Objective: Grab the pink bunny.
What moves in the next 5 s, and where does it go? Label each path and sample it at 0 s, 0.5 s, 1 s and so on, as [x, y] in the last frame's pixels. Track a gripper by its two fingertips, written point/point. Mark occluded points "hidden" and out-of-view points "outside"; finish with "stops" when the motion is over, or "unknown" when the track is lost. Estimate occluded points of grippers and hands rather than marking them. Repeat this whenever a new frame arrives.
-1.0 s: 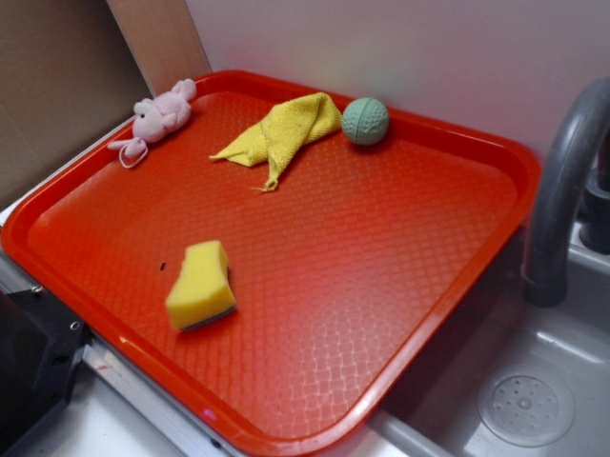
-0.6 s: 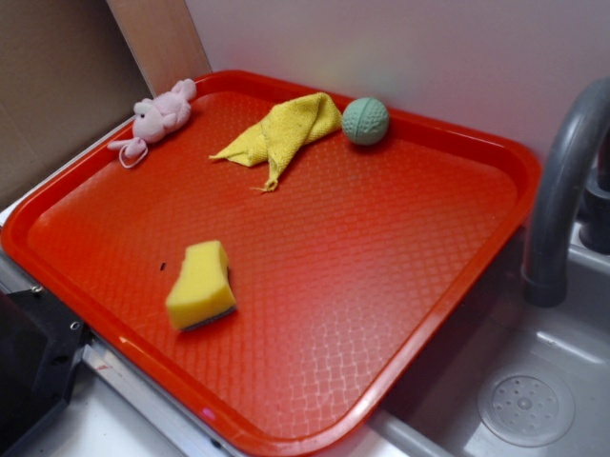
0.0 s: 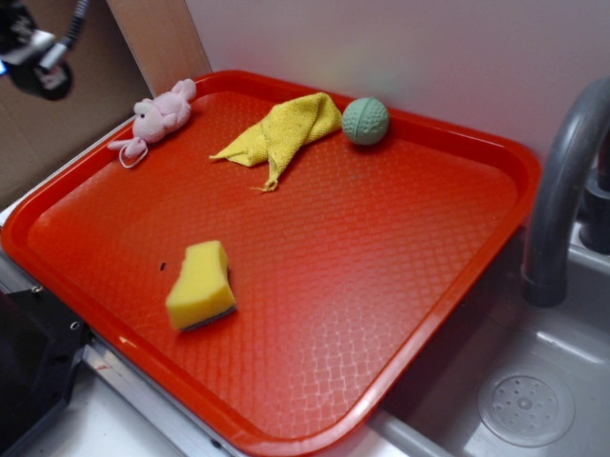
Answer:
pink plush bunny: [157, 117] [157, 117] [157, 117] [157, 117] [157, 117] [157, 117] [157, 117] [157, 117] [155, 115] [162, 120] [147, 125]
black robot gripper: [4, 75]/[57, 94] [73, 108]/[123, 132] [98, 119]/[147, 141] [89, 107]/[142, 118] [87, 101]/[140, 104] [88, 101]/[141, 103] [102, 103]/[156, 103] [120, 105]/[175, 102] [126, 104]/[178, 102] [130, 103]/[179, 102] [125, 119]/[169, 121]

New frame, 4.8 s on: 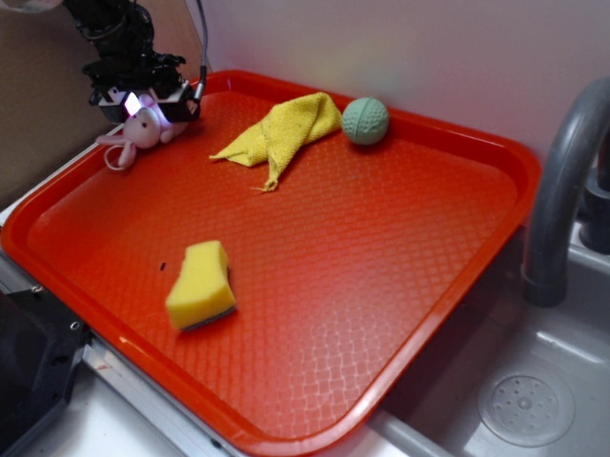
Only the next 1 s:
pink plush bunny: [152, 124] [139, 128] [127, 132]
black robot gripper: [128, 119]/[174, 120] [120, 119]/[160, 122] [113, 120]/[146, 124]

